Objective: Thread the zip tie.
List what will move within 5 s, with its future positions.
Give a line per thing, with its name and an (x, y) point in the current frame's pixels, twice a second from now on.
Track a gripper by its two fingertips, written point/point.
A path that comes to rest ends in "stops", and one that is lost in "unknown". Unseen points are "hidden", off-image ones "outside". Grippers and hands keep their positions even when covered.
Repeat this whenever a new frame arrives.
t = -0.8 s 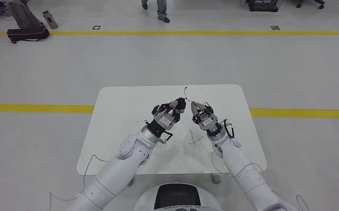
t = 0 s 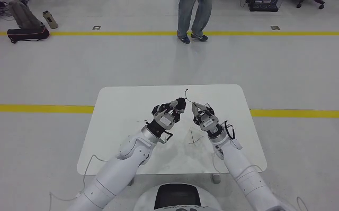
black zip tie: (192, 101) (194, 101) (195, 102) (197, 102) (198, 102) (197, 103) (196, 101) (193, 103) (186, 107) (183, 105) (182, 104)
robot's left gripper: (184, 99)/(184, 99) (184, 99)/(184, 99) (184, 99)/(184, 99) (184, 99)/(184, 99) (184, 99)/(184, 99) (184, 99)/(184, 99) (184, 99)/(184, 99) (184, 102)/(184, 102) (178, 106)/(178, 105) (173, 103)/(172, 102) (173, 103)/(172, 102)
robot's right gripper: (194, 103)/(194, 103) (195, 103)/(195, 103) (197, 103)/(197, 103) (199, 103)/(199, 103) (200, 103)/(200, 103) (201, 101)/(200, 102) (220, 95)/(191, 111) (228, 97)/(199, 112) (240, 98)/(211, 110) stops

